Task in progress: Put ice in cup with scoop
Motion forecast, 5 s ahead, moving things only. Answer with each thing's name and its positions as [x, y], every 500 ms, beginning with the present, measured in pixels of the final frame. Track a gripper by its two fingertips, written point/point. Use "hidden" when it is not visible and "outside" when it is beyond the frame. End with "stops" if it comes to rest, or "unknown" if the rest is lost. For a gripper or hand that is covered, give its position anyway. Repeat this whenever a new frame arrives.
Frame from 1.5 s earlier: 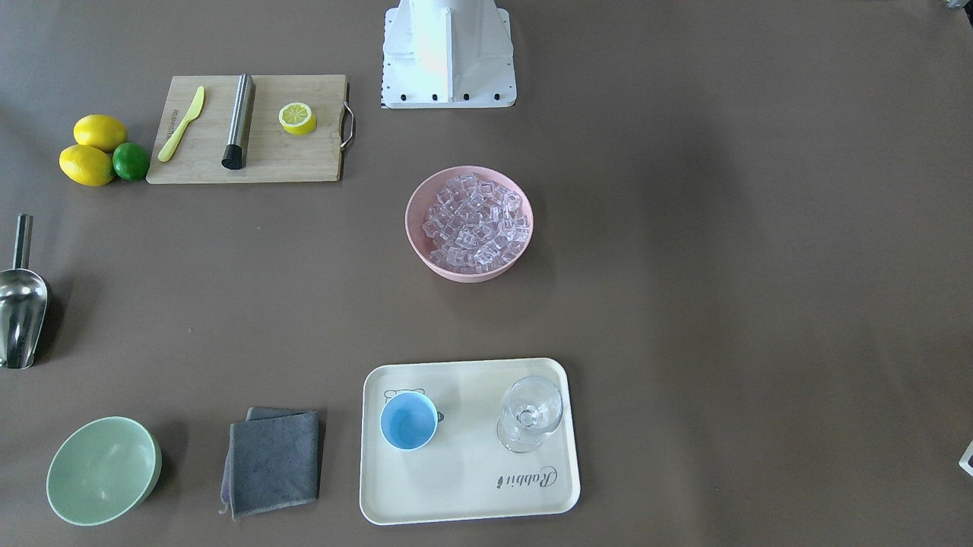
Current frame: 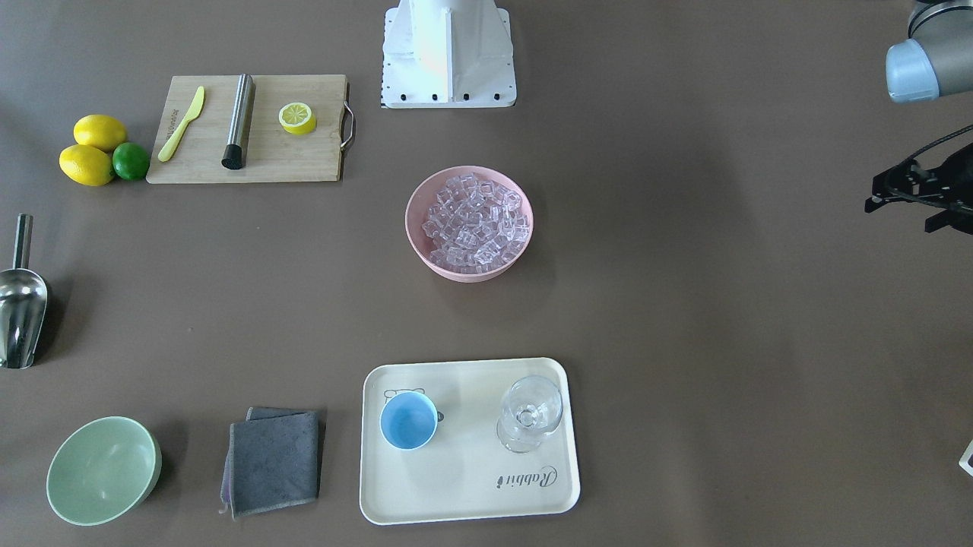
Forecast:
metal scoop: [20, 304] [20, 304] [20, 304] [20, 304] [20, 304] [20, 304] [20, 304] [20, 304] [23, 299] [36, 281] [55, 262]
left gripper: outside outside [0, 232]/[6, 237] [1, 231]/[15, 236] [3, 230]/[30, 234] [4, 228]/[45, 233] [6, 231]/[46, 235] [8, 233]/[47, 237] [12, 231]/[45, 234] [22, 215]/[38, 215] [22, 201]/[37, 197]
right gripper: [868, 208]/[927, 229] [805, 199]/[853, 231] [741, 189]/[779, 233] [682, 189]/[710, 238] [626, 195]/[644, 244] [569, 202]/[578, 250] [557, 205]/[565, 253] [548, 208]/[557, 255] [539, 208]/[547, 256] [531, 202]/[536, 251] [531, 202]/[535, 251]

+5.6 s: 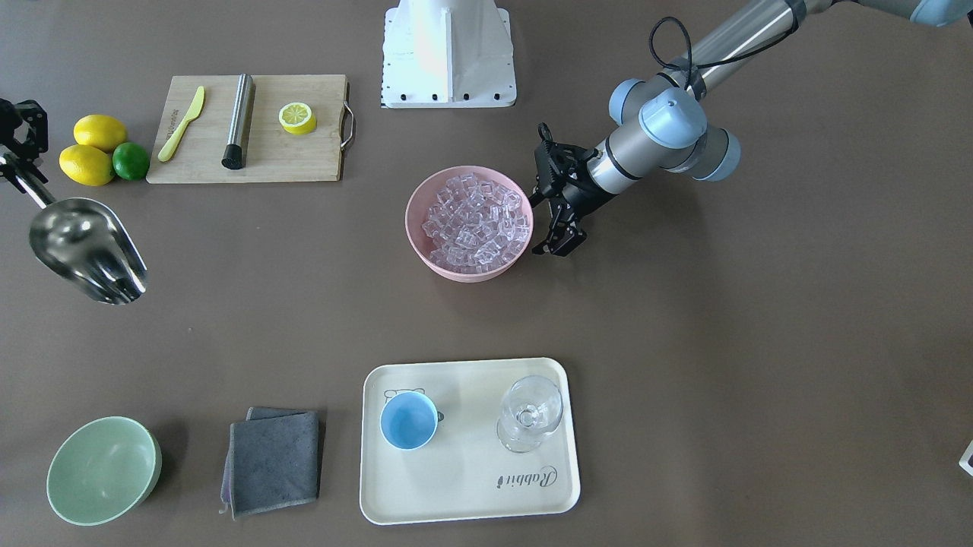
metal scoop: [79, 239] [171, 222] [256, 206] [294, 193] [332, 179] [362, 173] [382, 175] [398, 179] [406, 185] [414, 192] [425, 198]
left gripper: [21, 184]/[35, 175] [95, 177]/[106, 167] [164, 170]/[174, 158] [212, 156]/[221, 144] [259, 141]/[268, 130] [300, 137]/[309, 126] [333, 143]/[344, 134] [358, 150]/[369, 141] [366, 157]/[377, 147] [374, 163]/[385, 154] [387, 172]/[398, 163]

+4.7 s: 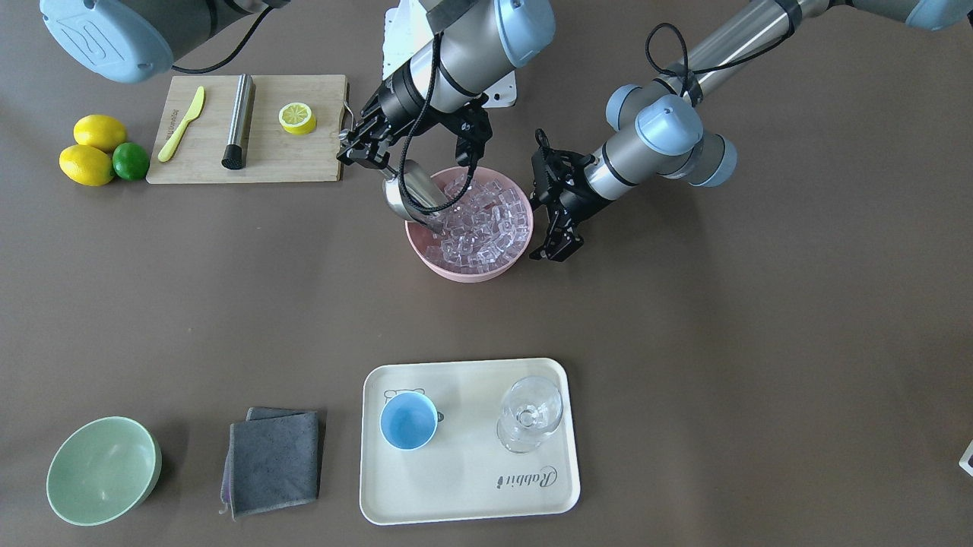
metal scoop: [417, 195] [429, 200] [436, 206] [439, 211] [443, 216] [445, 220] [448, 225] [450, 228] stops
clear ice cube: [520, 234] [526, 233] [530, 232] [533, 232] [536, 232] [545, 251] [555, 276] [559, 286] stops
clear ice cube: [503, 243] [509, 244] [512, 245] [513, 245] [515, 246] [517, 247] [519, 249] [521, 250] [521, 251] [519, 254] [519, 259]
cluster of clear ice cubes: [467, 226] [475, 230] [479, 232] [483, 234] [486, 236] [488, 239] [489, 241] stops
left gripper: [377, 166]/[388, 156] [392, 176]/[403, 167] [395, 183]/[405, 174] [392, 189]/[401, 179] [388, 194]/[396, 184] [386, 200]/[393, 189] [384, 205]/[390, 194] [381, 210]/[387, 199] [379, 216]/[383, 205] [374, 219]/[378, 208] [369, 222]/[374, 211]

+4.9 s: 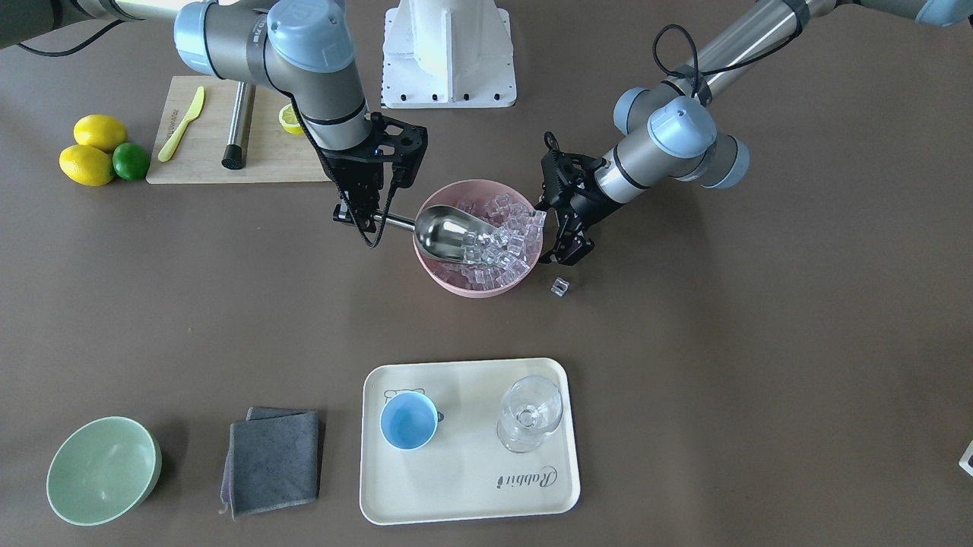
metal scoop: [450, 234] [449, 233] [449, 233] [412, 263] [370, 299] [347, 325] [344, 342] [341, 358] [346, 355] stops
clear ice cube: [517, 257] [530, 277] [544, 298] [564, 306] [585, 313] [596, 316] stops
cluster of clear ice cubes: [491, 246] [488, 245] [485, 245] [446, 281] [401, 323] [375, 352] [372, 367] [369, 381] [374, 379] [386, 390] [400, 409]
left gripper: [369, 222]/[374, 211] [367, 221]/[371, 210] [364, 220]/[368, 208] [331, 240]/[338, 228] [295, 262]/[304, 251] [277, 282]/[287, 271] [280, 299]/[291, 289] [284, 317]/[294, 306] stops
right gripper: [537, 208]/[541, 260] [537, 208]/[541, 260] [537, 208]/[541, 260] [542, 206]/[548, 258] [547, 203]/[557, 255] [559, 195]/[570, 248] [577, 181]/[590, 235] [595, 167]/[610, 221] [651, 170]/[677, 227] outside outside

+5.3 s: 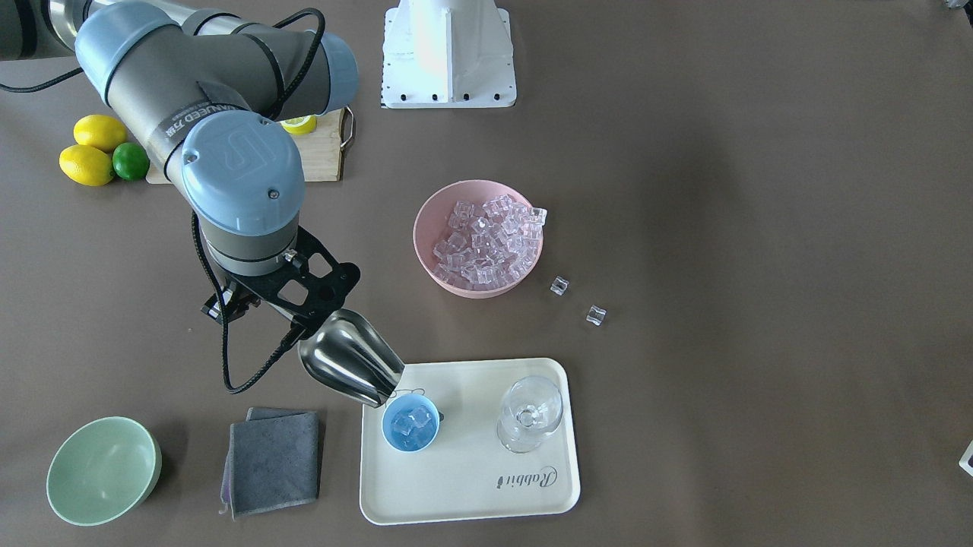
metal scoop: [344, 349] [283, 332] [222, 314] [102, 294] [50, 291] [17, 292] [9, 296] [14, 297] stops
left gripper: [289, 316]/[299, 305] [235, 283]/[247, 275] [181, 251]/[194, 244] [92, 218]/[107, 217] [45, 214]/[60, 214] [10, 217]/[25, 217] [2, 223]/[19, 224] [4, 222]/[28, 226] [3, 216]/[20, 220] [0, 208]/[0, 211] outside

